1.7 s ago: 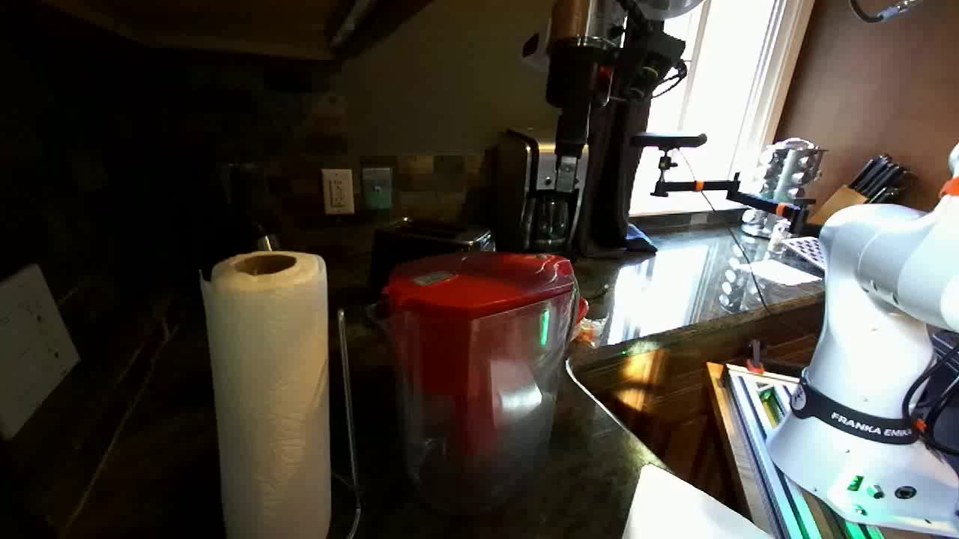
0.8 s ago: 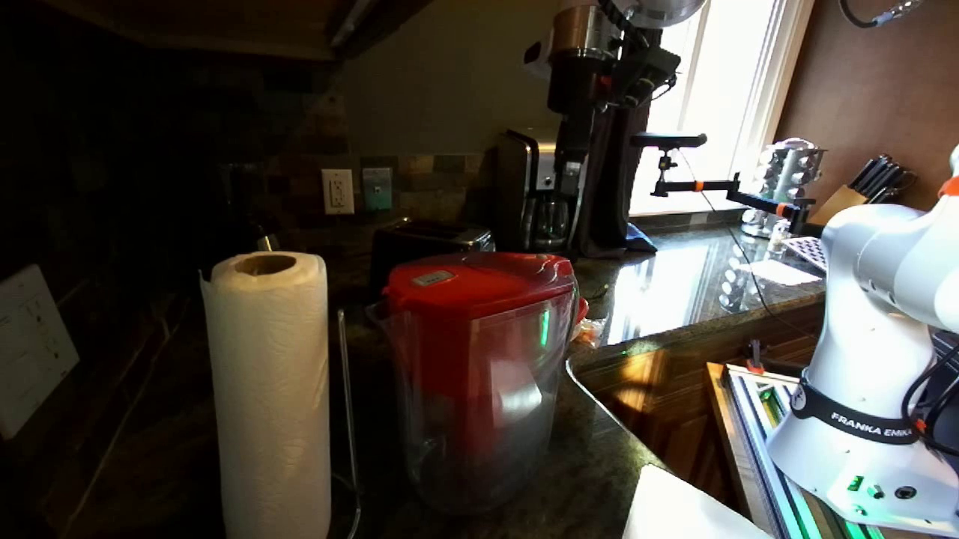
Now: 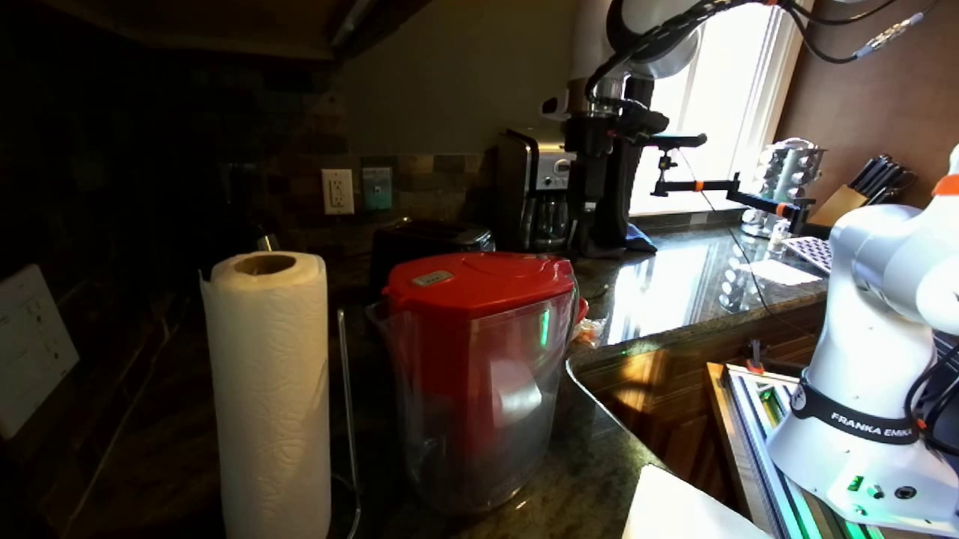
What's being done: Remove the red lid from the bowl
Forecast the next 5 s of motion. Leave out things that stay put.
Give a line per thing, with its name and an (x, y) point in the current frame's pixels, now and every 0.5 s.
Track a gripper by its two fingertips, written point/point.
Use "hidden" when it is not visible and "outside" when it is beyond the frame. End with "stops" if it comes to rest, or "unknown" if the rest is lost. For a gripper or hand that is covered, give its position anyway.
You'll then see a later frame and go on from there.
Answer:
red lid: (548, 305) (548, 305) (548, 305) (548, 305) (548, 305) (548, 305) (550, 306) (553, 307) (557, 301) (561, 295) (575, 283)
gripper: (575, 219)/(586, 225) (575, 228)/(583, 235) (573, 241)/(583, 245) (559, 261)/(570, 265) (547, 274)/(557, 278) (538, 276)/(546, 278) (533, 283)/(539, 284) (531, 290)/(533, 291) (530, 289)/(531, 289) (532, 281)/(534, 280) (534, 262)/(536, 261)

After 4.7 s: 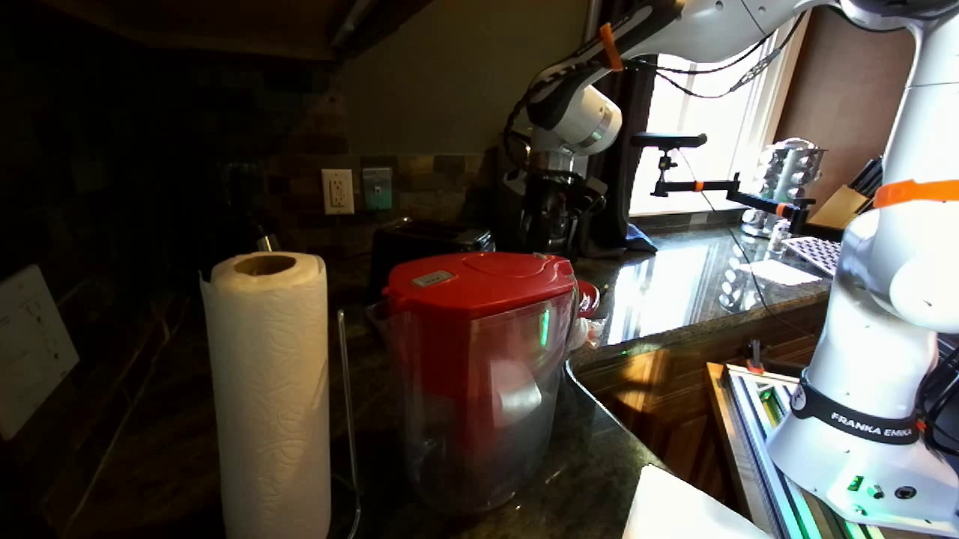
red lid: (562, 293) (582, 278) (601, 262) (614, 254) (611, 263) (605, 273) (596, 283) (586, 293) stops
gripper: (533, 277)/(535, 275) (541, 253)/(544, 252) (567, 235)/(571, 235) (589, 234)/(593, 234) (589, 239)/(593, 241) (578, 248)/(582, 250) (569, 254)/(573, 257) (562, 248)/(572, 259) (571, 249)/(572, 261) (578, 276)/(566, 287) (580, 295)/(568, 308)

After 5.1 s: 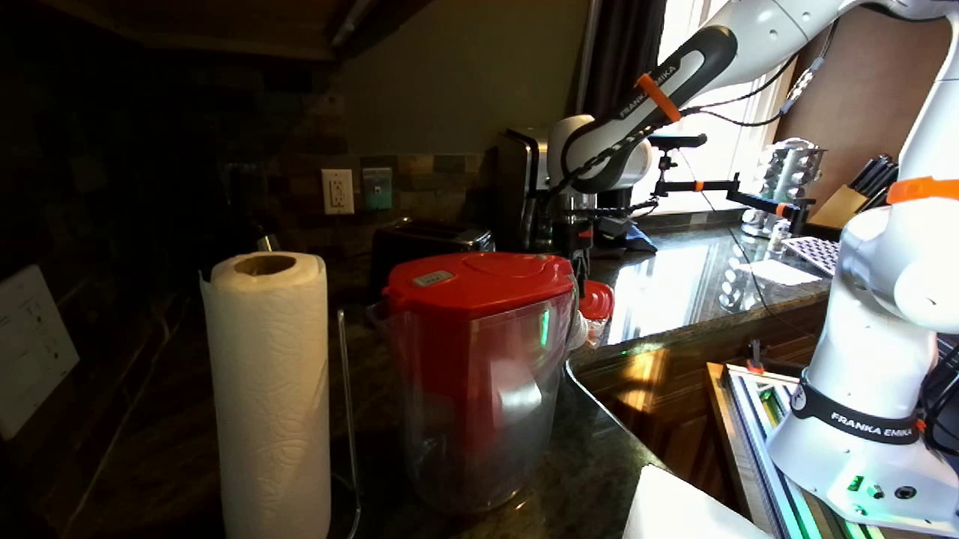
clear plastic bag of food: (580, 331) (580, 331) (579, 331) (576, 331) (574, 329) (573, 312) (583, 297) (584, 278) (570, 286) hidden hidden
gripper: (579, 297)/(567, 310) (575, 305)/(563, 319) (573, 315)/(565, 325) (568, 318)/(567, 320) (567, 317)/(567, 317) (562, 294)/(562, 294) (570, 281)/(570, 281) (572, 255)/(572, 255) (555, 264)/(555, 264) (531, 284)/(532, 284) (523, 300)/(523, 300)

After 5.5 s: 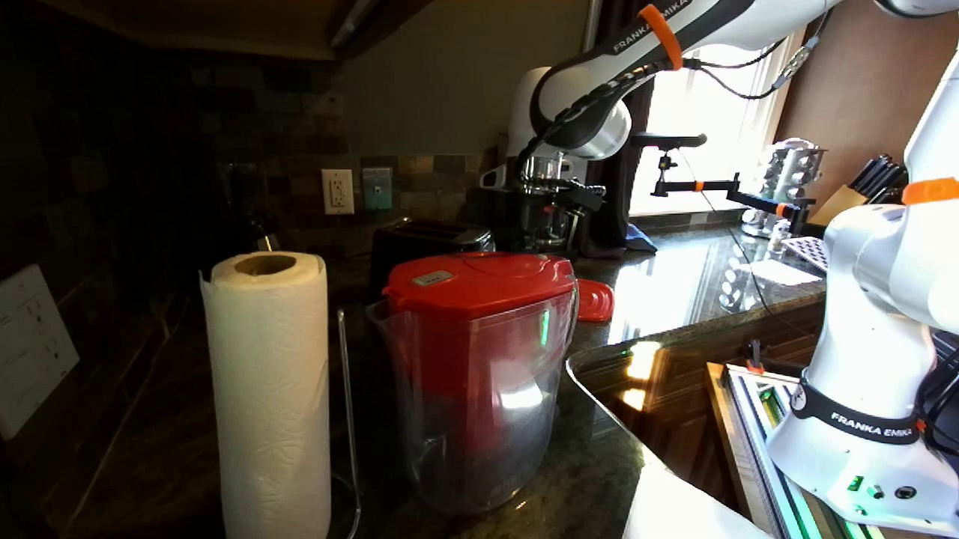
gripper: (519, 299)/(520, 303) (537, 265)/(543, 275) (561, 243)/(570, 254) (581, 246)/(587, 257) (592, 253)/(595, 265) (599, 263)/(599, 275) (601, 267)/(599, 280) (595, 273)/(589, 283) (592, 279)/(586, 289) (594, 286)/(589, 295) (588, 288)/(587, 291)

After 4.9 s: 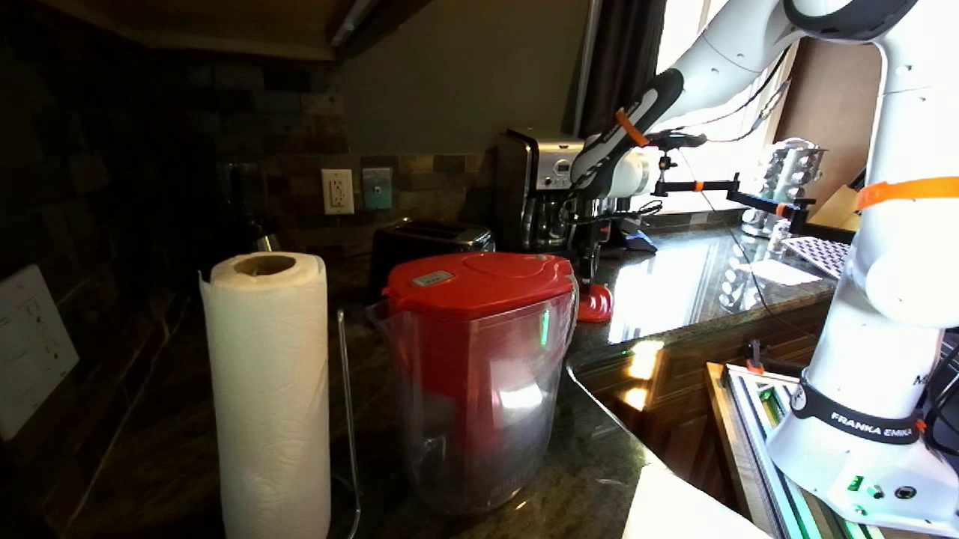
red lid: (580, 302) (577, 303) (572, 301) (573, 291) (580, 275) (576, 276) (557, 285) hidden hidden hidden hidden
gripper: (589, 288)/(587, 292) (586, 289)/(585, 290) (579, 285)/(578, 286) (577, 275)/(577, 276) (581, 260)/(581, 260) (577, 260)/(576, 260) (567, 270)/(566, 271) (552, 282)/(550, 282) (550, 290)/(548, 290) (556, 301)/(553, 302) (560, 306)/(557, 307)

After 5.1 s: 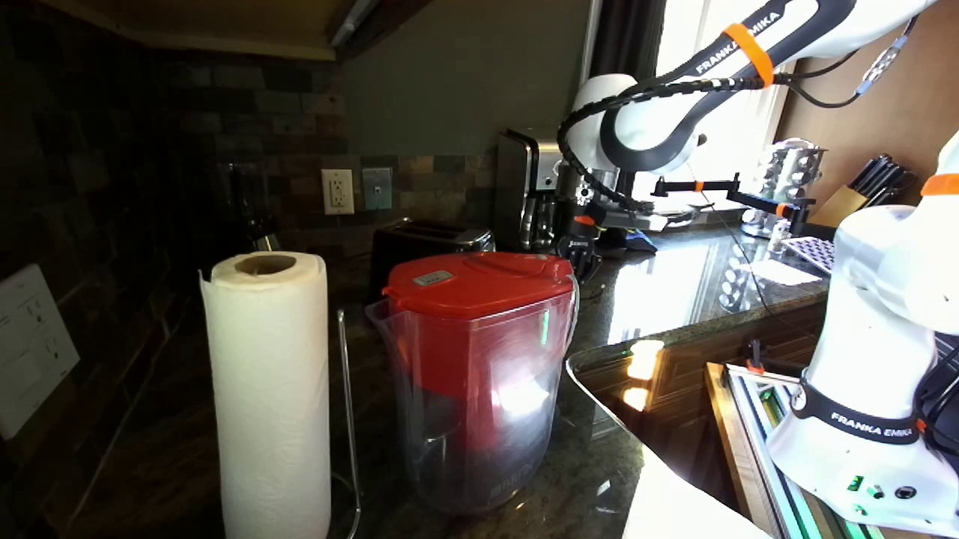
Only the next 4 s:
gripper: (561, 307)/(558, 307) (562, 310)/(559, 310) (568, 311)/(556, 312) (576, 303)/(542, 305) (570, 288)/(533, 289) (557, 262)/(524, 260) (549, 241)/(519, 239) (552, 224)/(523, 223) (555, 215)/(527, 217)

